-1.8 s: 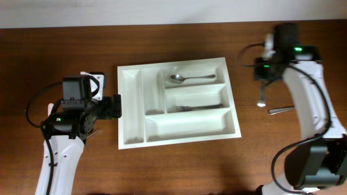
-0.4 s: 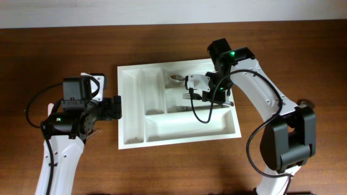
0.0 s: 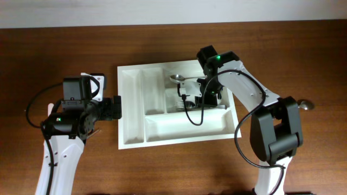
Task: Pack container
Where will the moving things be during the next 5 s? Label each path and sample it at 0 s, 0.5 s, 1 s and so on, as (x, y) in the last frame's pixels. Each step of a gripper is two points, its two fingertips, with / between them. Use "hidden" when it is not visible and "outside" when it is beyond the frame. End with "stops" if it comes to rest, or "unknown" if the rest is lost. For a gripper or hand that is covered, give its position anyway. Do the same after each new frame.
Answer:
large metal spoon: (293, 108) (293, 108) (293, 108) (293, 108) (293, 108) (293, 108) (294, 110) (296, 112) (278, 82) (244, 67) (209, 73)
robot's right gripper: (196, 107)/(196, 106) (193, 90)/(195, 81) (278, 50)/(292, 54) (308, 75)/(320, 94) (296, 90)/(306, 109) (292, 96)/(301, 114) (297, 105)/(303, 117) (300, 112)/(300, 112) (296, 86)/(296, 86) (228, 61)/(228, 61) (201, 71)/(201, 71)

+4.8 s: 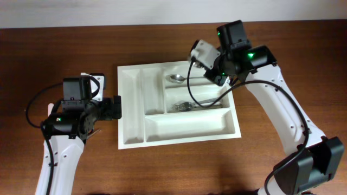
large metal spoon: (211, 73) (206, 73) (201, 74) (196, 75) (192, 65) (192, 73) (192, 77) (194, 79) (196, 80) stops
robot's left gripper: (90, 103)/(119, 103) (90, 103)/(119, 103) (90, 103)/(119, 103) (90, 103)/(119, 103) (90, 103)/(119, 103) (90, 103)/(119, 103) (90, 103)/(119, 103) (90, 103)/(119, 103) (90, 105)/(119, 105) (90, 102)/(119, 103) (81, 123)/(111, 121)
robot's right gripper: (206, 69)/(206, 69) (195, 77)/(195, 77) (192, 86)/(192, 85) (193, 77)/(193, 76) (189, 65)/(189, 65) (188, 76)/(189, 68) (191, 89)/(195, 77) (201, 91)/(201, 91) (209, 112)/(209, 112) (208, 101)/(208, 101) (266, 48)/(296, 45)

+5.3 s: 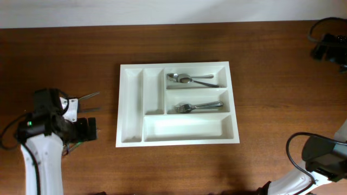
metal tongs: (76, 142) (76, 142) (76, 142) (76, 142) (73, 142) (75, 129) (131, 88) (132, 93) (134, 100) (131, 95) (133, 94)
robot's left gripper: (65, 136)/(95, 131) (70, 132)/(94, 141) (62, 129)/(83, 143) (69, 134)/(87, 147) (75, 140)/(78, 142) (78, 129)/(80, 129) (129, 75)/(131, 75) (134, 84)/(136, 84) (133, 91)/(135, 91) (114, 77)/(135, 77) (108, 66)/(131, 66)

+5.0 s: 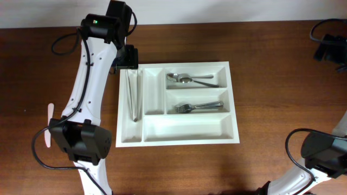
metal tongs: (133, 94) (133, 94) (133, 94) (135, 100) stops
small metal spoon: hidden hidden (83, 112) (83, 112) hidden (83, 112) (83, 112) (83, 112) (83, 112) (87, 111) (92, 109)
robot's left gripper: (108, 66)/(131, 66) (119, 48)/(131, 47) (126, 59)/(136, 59) (125, 66)/(136, 65) (121, 63)/(137, 62) (67, 85)/(91, 74) (71, 78)/(98, 71) (74, 93)/(104, 91) (39, 118)/(67, 110) (36, 117)/(63, 114) (43, 123)/(68, 119)

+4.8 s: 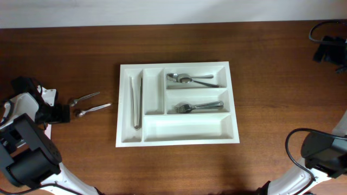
pale pink plastic knife: (49, 126) (49, 126) (49, 126) (52, 126) (72, 117) (104, 100) (136, 83) (150, 80) (152, 86) (153, 92) (153, 95)
robot's left gripper: (44, 123)/(69, 120) (41, 126)/(64, 121) (49, 123)/(57, 122) (52, 123)/(54, 123) (64, 109)/(66, 109) (118, 69)/(119, 69) (149, 66)/(151, 67) (151, 72)/(153, 72) (153, 82)/(154, 82) (150, 85)/(157, 85) (141, 69)/(151, 67)

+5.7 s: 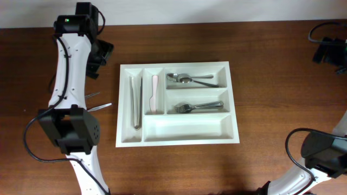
robot's left gripper: (96, 76)/(107, 58) (115, 77)/(135, 71) (112, 76)/(132, 70) (92, 95)/(101, 77) (89, 113)/(93, 95) (87, 118)/(90, 101) (87, 122)/(91, 106) (86, 116)/(87, 108) (86, 114)/(87, 112) (88, 110)/(88, 110) (113, 67)/(113, 67)

